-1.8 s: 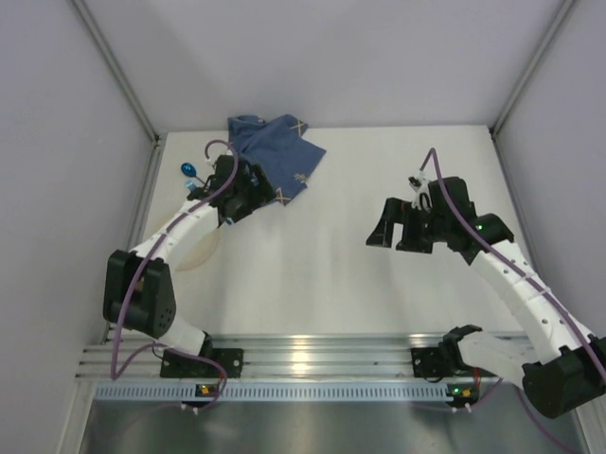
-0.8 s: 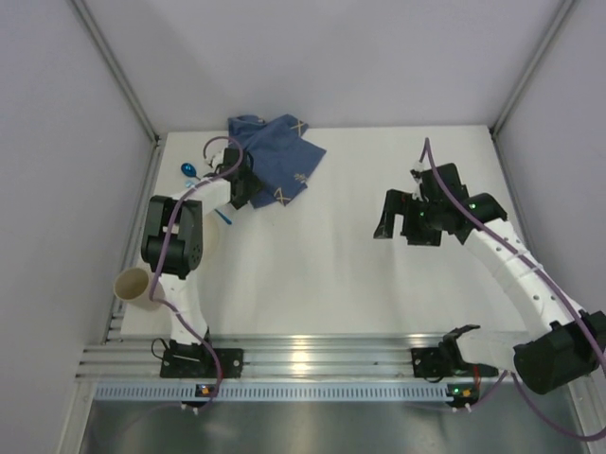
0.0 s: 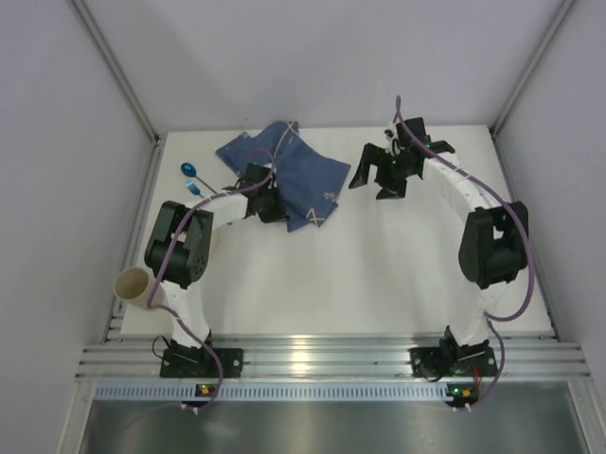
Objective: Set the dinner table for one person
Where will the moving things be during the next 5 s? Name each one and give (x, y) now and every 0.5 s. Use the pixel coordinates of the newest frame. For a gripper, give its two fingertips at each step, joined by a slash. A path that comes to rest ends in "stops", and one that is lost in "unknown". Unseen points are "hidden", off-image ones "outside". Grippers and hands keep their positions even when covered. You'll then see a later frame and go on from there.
blue fish-print placemat: (287, 175) (299, 213) (297, 218) (314, 211) (343, 214) (357, 225) (353, 236) (346, 239) stops
robot's left gripper: (288, 220)/(288, 220) (286, 264)/(286, 264) (286, 266)/(286, 266) (288, 262)/(288, 262) (283, 258)/(283, 258) (265, 268)/(265, 268) (259, 272)/(259, 272) (251, 285)/(251, 285) (235, 275)/(261, 255) (206, 259)/(230, 235) (196, 253)/(215, 228)
robot's right gripper: (351, 187)/(376, 197) (349, 197)/(372, 210) (328, 222)/(345, 228) (357, 227)/(357, 227) (428, 250)/(428, 250) (439, 277)/(439, 278) (435, 291)/(435, 291) (419, 287)/(420, 288) (423, 241)/(454, 260) (417, 237)/(449, 252) (406, 275)/(437, 290)

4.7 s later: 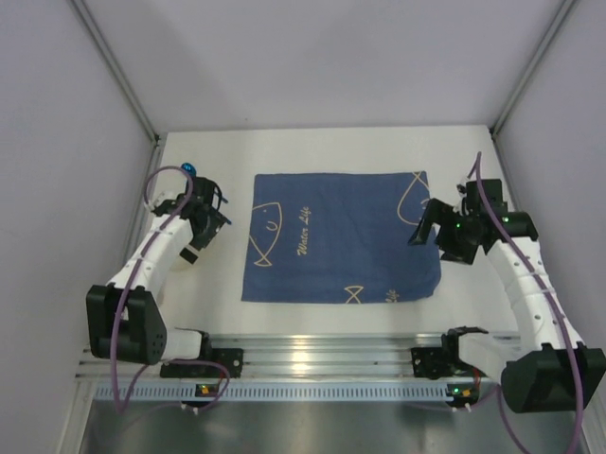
cream plate: (184, 239) (184, 239) (184, 239) (184, 239) (184, 239) (184, 239) (182, 250) (213, 237) (302, 217) (338, 227) (339, 229)
robot's left gripper: (195, 256)/(215, 230) (199, 249)/(219, 225) (197, 239)/(218, 217) (200, 241)/(221, 219) (199, 241)/(221, 219) (203, 244)/(225, 230) (207, 239)/(207, 239) (234, 218)/(234, 218) (349, 225)/(349, 225) (366, 241)/(367, 242) (350, 225)/(378, 236)
robot's right gripper: (410, 243)/(441, 257) (408, 282)/(439, 297) (406, 260)/(435, 277) (401, 231)/(430, 247) (391, 275)/(418, 291) (408, 230)/(439, 244) (415, 245)/(449, 258) (415, 245)/(449, 257) (421, 252)/(457, 264) (425, 259)/(462, 271) (419, 249)/(455, 259)

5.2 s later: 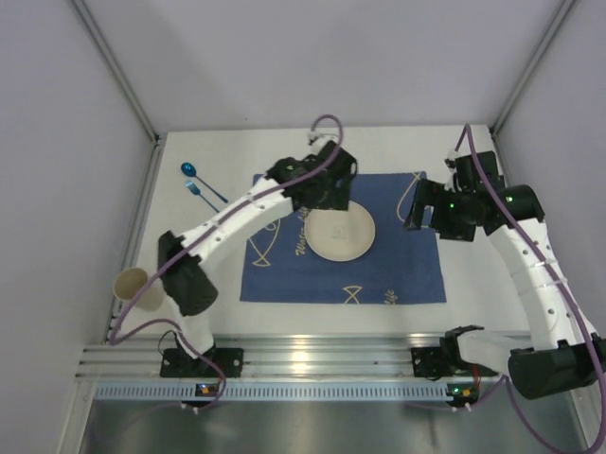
beige cup: (138, 288) (138, 288) (138, 288) (138, 288) (138, 288) (145, 280) (219, 250) (309, 237) (347, 260) (349, 278) (355, 272)
robot's left gripper: (304, 201)/(337, 203) (166, 258)/(197, 239) (141, 273)/(170, 252) (139, 273)/(168, 252) (130, 278)/(156, 255) (154, 270)/(155, 269) (211, 226)/(212, 226) (327, 232)/(328, 232) (352, 253)/(353, 254) (355, 278)/(355, 279) (361, 273)/(362, 273)
robot's right gripper: (405, 227)/(440, 235) (387, 242)/(421, 246) (378, 251)/(411, 252) (374, 255)/(407, 255) (370, 257)/(404, 254) (372, 254)/(406, 251) (371, 239)/(406, 236) (371, 212)/(405, 212) (354, 207)/(383, 217) (346, 212)/(373, 225) (360, 249)/(386, 257)

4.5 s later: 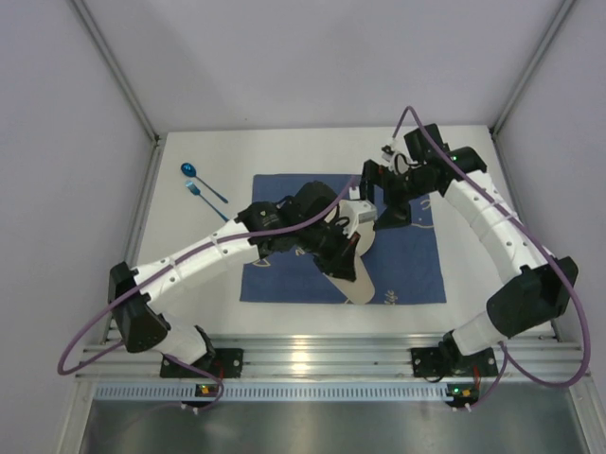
beige cup: (349, 278) (356, 272) (351, 275) (349, 286) (353, 297) (356, 289) (356, 281) (356, 281) (356, 281) (362, 280) (381, 258)
robot's left gripper: (355, 278)/(355, 278) (362, 273)/(362, 273) (364, 274)/(364, 274) (365, 276)/(365, 277) (373, 270)/(379, 274) (368, 257)/(391, 272) (351, 234)/(381, 251) (257, 252)/(288, 250) (242, 260)/(271, 253) (235, 264)/(265, 256) (247, 260)/(279, 255)
robot's right gripper: (347, 215)/(373, 227) (361, 250)/(386, 258) (365, 255)/(373, 256) (364, 259)/(364, 259) (365, 267)/(365, 267) (370, 266)/(370, 266) (361, 255)/(381, 255) (336, 279)/(367, 270) (326, 281)/(355, 262) (346, 272)/(357, 263) (366, 257)/(367, 256)

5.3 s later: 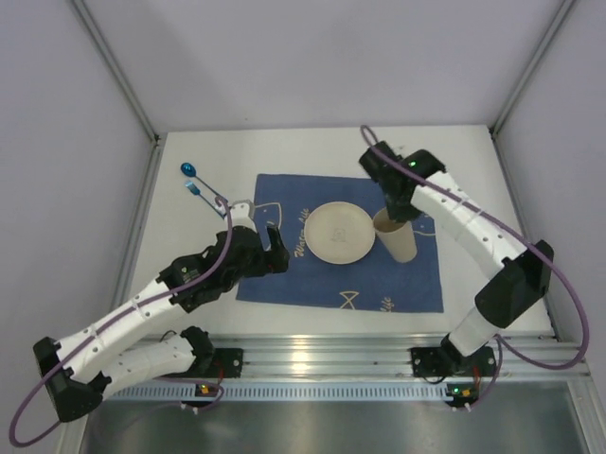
beige cup: (395, 235) (412, 195) (412, 185) (412, 189) stops
blue spoon: (203, 182) (203, 182) (203, 182) (203, 182) (203, 182) (203, 182) (203, 182) (204, 180) (207, 178) (220, 177) (290, 178)
robot's left gripper: (255, 257)/(288, 253) (266, 240)/(299, 237) (268, 243)/(300, 241) (272, 246)/(303, 244) (269, 230)/(301, 226) (207, 200)/(233, 186) (204, 190)/(227, 178) (198, 186)/(214, 177) (203, 175)/(203, 174) (213, 175)/(213, 175) (290, 170)/(290, 170)
robot's right gripper: (408, 219)/(409, 218) (427, 187)/(428, 187) (428, 181)/(429, 181) (422, 184)/(437, 190) (424, 139)/(457, 154) (420, 186)/(456, 198) (420, 208)/(457, 220) (419, 218)/(455, 229) (417, 217)/(453, 227) (417, 210)/(453, 219) (400, 198)/(434, 205)

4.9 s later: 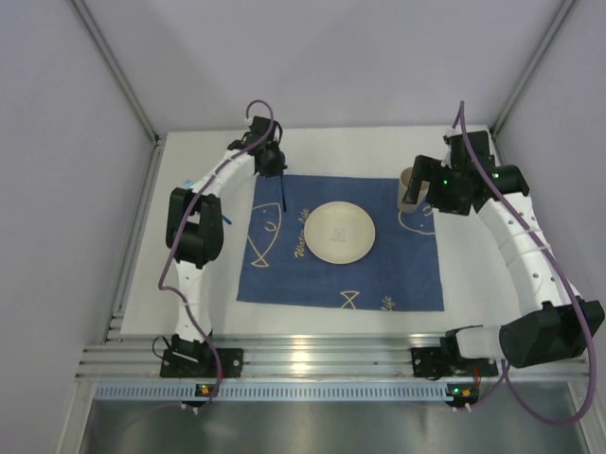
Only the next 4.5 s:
blue spoon: (282, 181) (335, 178) (367, 197) (384, 209) (393, 235) (392, 247) (398, 251) stops
robot's left gripper: (279, 173)/(279, 173) (342, 173)/(342, 173) (366, 185)/(366, 185) (364, 198)/(378, 195) (309, 220)/(332, 215) (291, 219)/(313, 213) (255, 219)/(276, 210) (215, 223)/(233, 213) (195, 212)/(212, 203) (202, 193)/(205, 192)
robot's right gripper: (404, 200)/(439, 208) (377, 207)/(403, 216) (358, 210)/(373, 218) (365, 225)/(365, 225) (383, 255)/(383, 255) (384, 259)/(390, 262) (400, 262)/(409, 265) (414, 246)/(425, 249) (418, 255)/(431, 258) (413, 250)/(425, 253)

